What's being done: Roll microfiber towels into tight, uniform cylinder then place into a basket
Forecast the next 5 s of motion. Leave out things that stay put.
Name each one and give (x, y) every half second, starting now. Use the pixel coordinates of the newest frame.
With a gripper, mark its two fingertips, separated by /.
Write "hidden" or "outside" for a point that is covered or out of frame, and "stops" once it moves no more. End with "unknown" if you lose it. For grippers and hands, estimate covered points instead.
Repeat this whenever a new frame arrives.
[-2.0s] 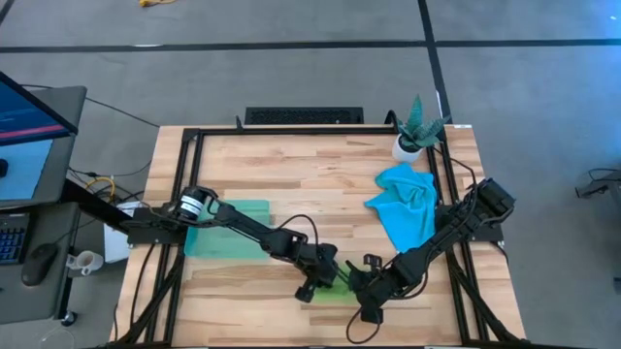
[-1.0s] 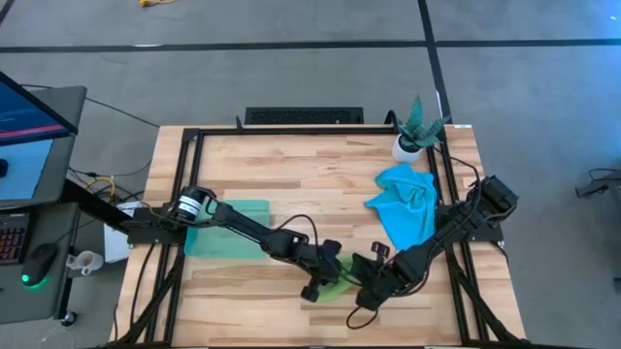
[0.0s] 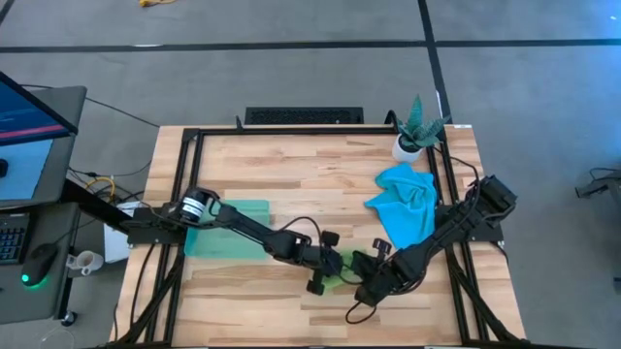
robot's left gripper: (339, 269)/(339, 269) (338, 275)/(338, 275) (337, 271)/(337, 271) (336, 256)/(336, 256) (332, 261)/(332, 261) (334, 277)/(334, 277) (334, 271)/(334, 271) (326, 259)/(326, 259) (327, 246)/(327, 246) (326, 263)/(326, 263) (326, 268)/(326, 268)
robot's right gripper: (359, 268)/(359, 267) (359, 259)/(359, 259) (359, 254)/(359, 253) (360, 254)/(360, 253) (360, 252)/(360, 251) (352, 251)/(352, 251) (347, 250)/(347, 249) (348, 251)/(348, 251) (348, 251)/(348, 251) (348, 248)/(348, 247) (343, 249)/(343, 248)

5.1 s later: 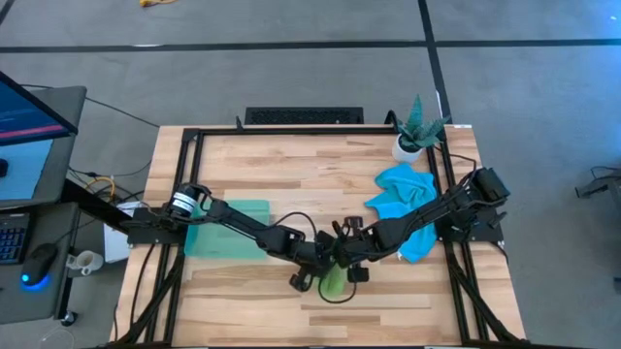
robot's left gripper: (326, 270)/(326, 270) (325, 276)/(325, 276) (321, 280)/(321, 280) (321, 286)/(321, 286) (322, 284)/(321, 286) (328, 273)/(322, 280) (331, 291)/(323, 296) (331, 290)/(322, 293) (331, 286)/(322, 286) (329, 283)/(327, 284) (324, 286)/(323, 286)
robot's right gripper: (343, 249)/(342, 248) (338, 255)/(338, 255) (335, 255)/(335, 255) (336, 254)/(336, 253) (337, 254)/(336, 253) (337, 254)/(337, 253) (337, 253)/(337, 252) (336, 253)/(336, 252) (336, 253)/(336, 252) (340, 258)/(340, 258) (350, 275)/(350, 274)

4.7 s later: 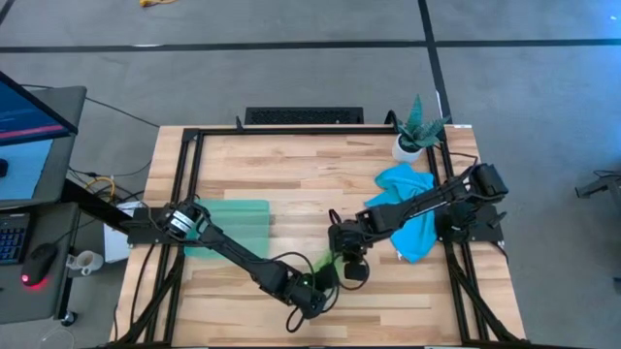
green microfiber towel: (325, 272) (330, 281) (330, 282) (329, 283) (328, 283) (326, 284) (323, 285) stops
robot's left gripper: (327, 284)/(326, 284) (325, 288)/(324, 289) (319, 293)/(319, 293) (310, 288)/(310, 288) (312, 283)/(309, 289) (307, 282)/(304, 291) (320, 290)/(318, 300) (310, 285)/(310, 294) (299, 284)/(298, 292) (300, 279)/(299, 286) (311, 290)/(310, 296)
robot's right gripper: (344, 262)/(344, 261) (354, 284)/(355, 283) (354, 289)/(354, 288) (347, 281)/(347, 280) (345, 278)/(345, 277) (341, 275)/(341, 274) stops

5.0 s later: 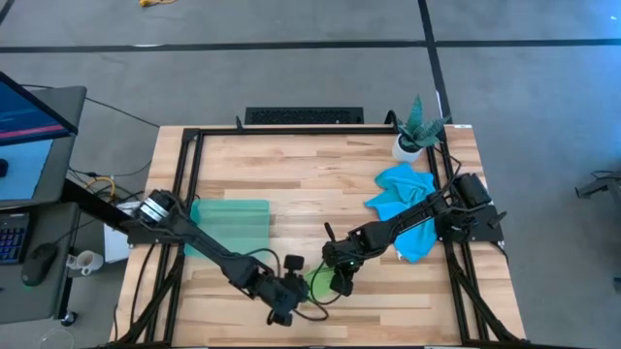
robot's left gripper: (311, 290)/(310, 296) (306, 289)/(306, 295) (305, 287)/(305, 295) (305, 286)/(305, 299) (304, 286)/(305, 299) (305, 286)/(305, 299) (305, 286)/(305, 299) (308, 284)/(308, 297) (300, 276)/(300, 289) (290, 256)/(293, 269) (304, 253)/(305, 262)
robot's right gripper: (337, 277)/(338, 275) (337, 277)/(337, 275) (335, 277)/(336, 275) (334, 280)/(336, 273) (344, 265)/(345, 254) (336, 280)/(334, 268) (329, 273)/(329, 273) (331, 268)/(331, 268) stops

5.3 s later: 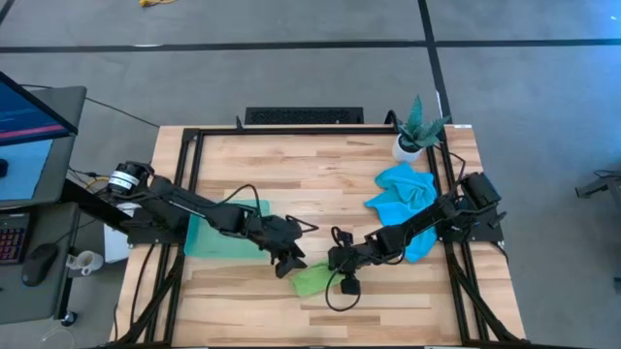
robot's left gripper: (306, 257)/(307, 266) (304, 254)/(307, 266) (305, 264)/(308, 277) (305, 274)/(308, 287) (308, 283)/(310, 290) (305, 283)/(305, 285) (301, 280)/(301, 282) stops
robot's right gripper: (331, 267)/(331, 267) (330, 268)/(330, 267) (330, 267)/(330, 267) (330, 269)/(330, 268) (330, 268)/(330, 268) (329, 270)/(329, 267) (340, 262)/(340, 253) (339, 273)/(339, 264) (331, 269)/(332, 256) (325, 272)/(325, 257) (327, 276)/(327, 266)

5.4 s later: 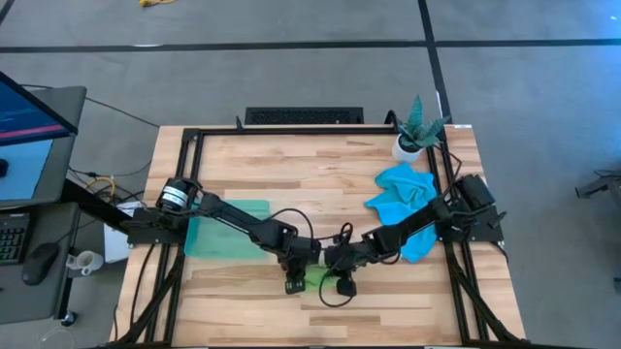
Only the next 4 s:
green microfiber towel: (315, 276) (299, 266) (283, 255) (264, 242) (246, 230) (243, 220) (245, 216) stops
mint green plastic basket: (227, 229) (227, 229) (227, 229) (227, 229) (227, 229) (229, 229) (237, 228) stops
robot's left gripper: (300, 273)/(301, 275) (292, 260)/(292, 261) (274, 252)/(274, 254) (243, 236)/(244, 238) (220, 227)/(220, 229) (222, 213)/(222, 215) (227, 209)/(227, 211) (230, 207)/(230, 209) (225, 203)/(226, 212)
robot's right gripper: (328, 276)/(328, 274) (317, 274)/(317, 273) (300, 263)/(300, 262) (271, 244)/(271, 243) (249, 242)/(249, 241) (250, 225)/(250, 224) (256, 218)/(256, 217) stops

